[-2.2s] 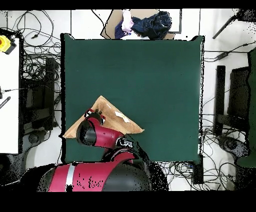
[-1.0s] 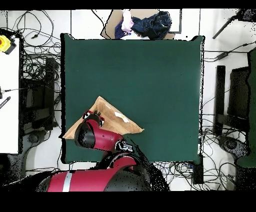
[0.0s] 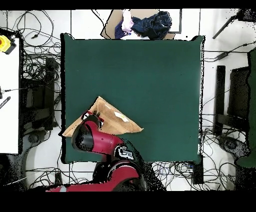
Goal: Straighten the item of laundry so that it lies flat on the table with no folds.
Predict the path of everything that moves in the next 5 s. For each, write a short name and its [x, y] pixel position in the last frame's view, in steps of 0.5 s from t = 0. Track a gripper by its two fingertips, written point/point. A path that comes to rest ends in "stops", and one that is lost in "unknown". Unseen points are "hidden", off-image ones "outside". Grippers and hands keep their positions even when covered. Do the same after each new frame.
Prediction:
gripper: [97, 113]/[97, 113] [97, 113]/[97, 113] [94, 111]/[100, 115] [94, 111]/[100, 115] [94, 112]/[100, 116] [95, 116]/[101, 120] stops

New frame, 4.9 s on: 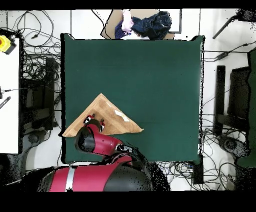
gripper: [95, 116]/[101, 119] [95, 116]/[101, 119] [95, 115]/[101, 119] [95, 115]/[101, 119] [95, 115]/[101, 119] [95, 111]/[101, 115] [93, 101]/[98, 106] [86, 91]/[92, 96] [90, 80]/[95, 85] [102, 80]/[107, 86] [106, 87]/[112, 92]

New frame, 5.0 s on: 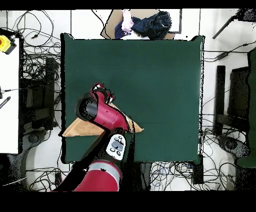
gripper: [106, 87]/[111, 92] [101, 90]/[106, 95] [99, 92]/[104, 96] [98, 93]/[103, 97] [97, 93]/[103, 98] [97, 93]/[102, 98] [97, 93]/[103, 97] [94, 95]/[99, 100] [93, 97]/[98, 102] [96, 97]/[102, 101] [99, 98]/[104, 102]

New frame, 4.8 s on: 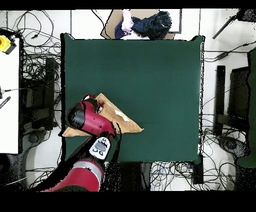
gripper: [98, 97]/[103, 102] [100, 98]/[105, 102] [108, 98]/[113, 103] [109, 99]/[114, 104] [109, 99]/[113, 104] [107, 97]/[112, 102] [106, 96]/[111, 101] [106, 96]/[111, 101] [105, 97]/[110, 102] [103, 99]/[108, 104] [103, 100]/[108, 105]

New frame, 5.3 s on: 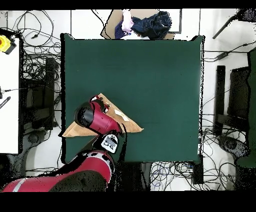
gripper: [103, 100]/[108, 104] [105, 101]/[105, 101] [105, 101]/[105, 101] [100, 103]/[100, 103] [98, 103]/[98, 103] [105, 104]/[105, 104] [107, 108]/[107, 108] [105, 112]/[105, 112] [104, 114]/[104, 114] [103, 116]/[103, 116] [95, 119]/[95, 119]

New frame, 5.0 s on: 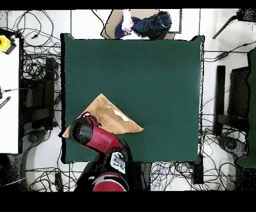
gripper: [95, 119]/[95, 119] [91, 121]/[91, 121] [88, 122]/[88, 122] [98, 118]/[98, 118] [98, 115]/[103, 120] [100, 115]/[105, 120] [100, 117]/[105, 122] [100, 116]/[105, 121] [100, 116]/[105, 121] [103, 118]/[103, 118] [103, 118]/[103, 118]

